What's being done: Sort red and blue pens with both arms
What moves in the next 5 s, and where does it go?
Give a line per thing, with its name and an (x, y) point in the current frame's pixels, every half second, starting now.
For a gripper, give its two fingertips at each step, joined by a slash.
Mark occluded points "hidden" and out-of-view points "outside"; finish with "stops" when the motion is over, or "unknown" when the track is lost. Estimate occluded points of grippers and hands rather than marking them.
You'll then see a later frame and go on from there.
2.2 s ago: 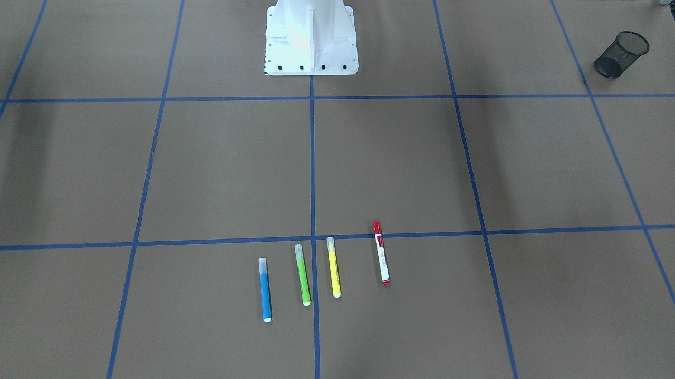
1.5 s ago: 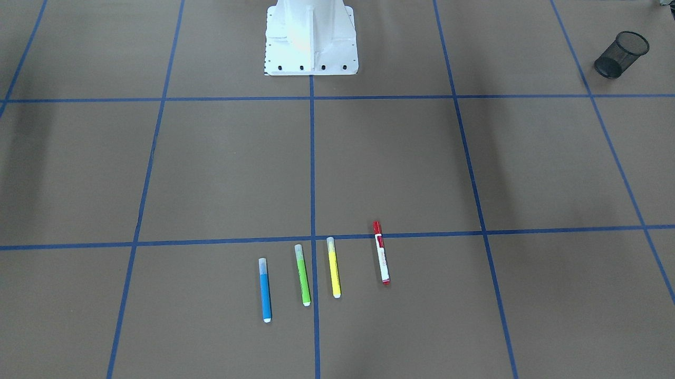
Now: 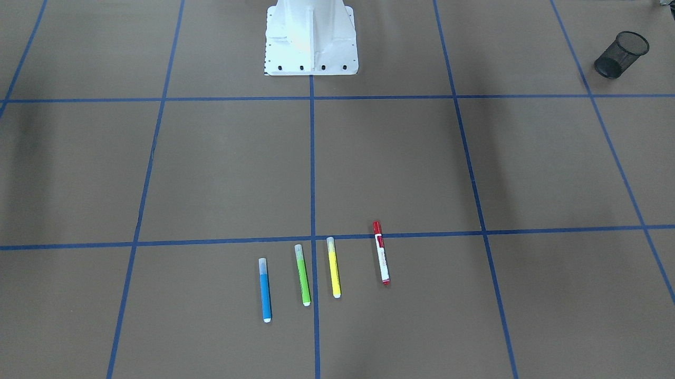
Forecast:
red and white marker: (382, 253) (382, 253) (382, 253) (382, 253) (382, 253) (382, 253) (382, 253) (380, 253) (397, 253) (422, 255) (449, 253)
robot's left gripper: outside outside/(666, 151) (593, 196)/(552, 197) (480, 206)/(440, 208) (407, 226)/(370, 229) (389, 228)/(354, 231) (386, 229)/(358, 231) (378, 231)/(366, 232) (384, 236)/(377, 236) (411, 230)/(403, 231) (451, 219)/(444, 219)
robot's right gripper: outside outside outside (39, 206)/outside (72, 211)/(22, 218) (94, 216)/(46, 222) (99, 215)/(51, 220) (99, 216)/(51, 220) (103, 215)/(56, 220) (144, 238)/(99, 245) (217, 256)/(174, 265)

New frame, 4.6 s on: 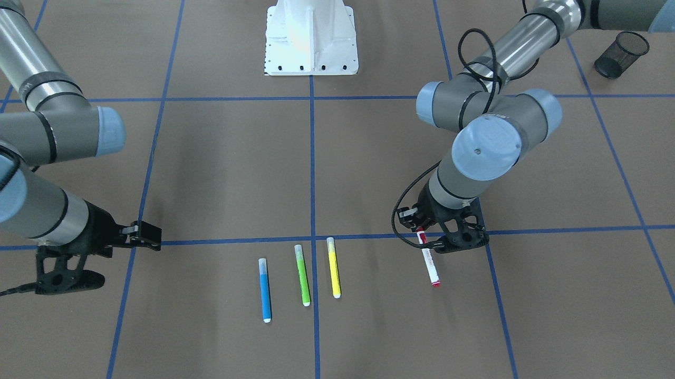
red and white marker: (428, 255) (455, 252) (483, 248) (525, 232) (566, 217) (601, 205) (627, 200) (647, 196) (647, 196) stops
robot's left gripper: (420, 227)/(413, 228) (456, 219)/(449, 219) (472, 221)/(464, 222) (497, 219)/(489, 219) (548, 183)/(539, 184) (607, 168)/(599, 169) (632, 163)/(624, 164) (634, 163)/(625, 164) stops
robot's right gripper: (159, 246)/(114, 253) (229, 254)/(186, 264) (261, 252)/(220, 262) (273, 252)/(233, 259) (270, 253)/(234, 259) (271, 260)/(238, 266) (275, 264)/(244, 270) (274, 267)/(247, 272) (272, 268)/(248, 272) (267, 269)/(252, 272) (264, 270)/(256, 271)

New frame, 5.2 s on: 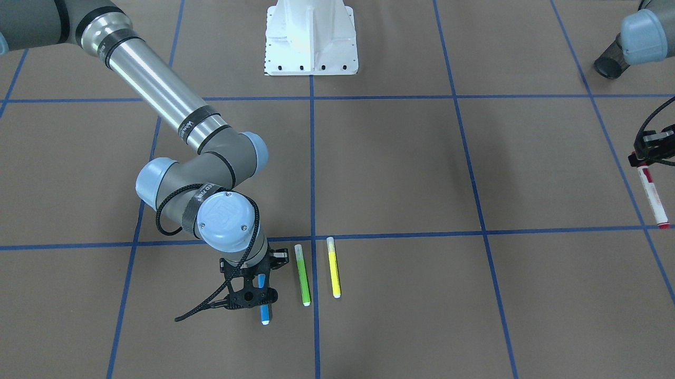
red and white marker: (653, 196) hidden hidden hidden hidden hidden (671, 21) (659, 18) (651, 18) (647, 20) (645, 21)
blue pen: (263, 293) (215, 303) (167, 313) hidden hidden hidden hidden hidden hidden hidden hidden
robot's left gripper: (639, 163)/(631, 163) (671, 157)/(662, 157) outside outside outside outside (666, 15)/(664, 19) (645, 4)/(644, 9) outside/(636, 3) (635, 6)/(636, 11) (632, 8)/(633, 13)
robot's right gripper: (265, 270)/(258, 272) (267, 275)/(260, 276) (206, 281)/(197, 283) (70, 291)/(58, 293) outside outside outside outside outside outside outside

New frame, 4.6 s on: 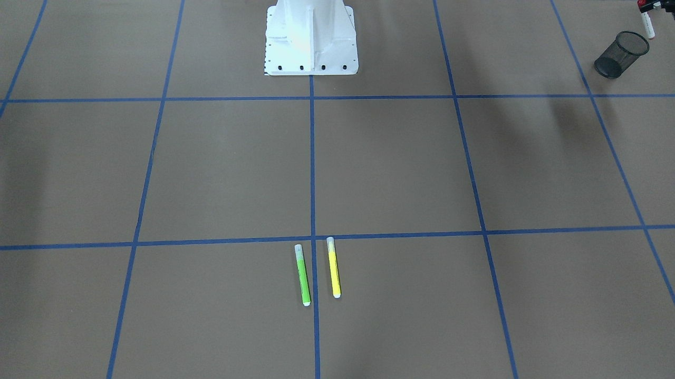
red and white marker: (647, 20) (644, 21) (642, 22) (638, 25) (632, 34) (626, 44) (622, 51) stops
robot's left gripper: (635, 7)/(636, 11) (631, 8)/(632, 13) (629, 9)/(631, 13) (628, 9)/(630, 15) (631, 2)/(641, 24) (657, 18)/(667, 39) outside outside outside outside outside

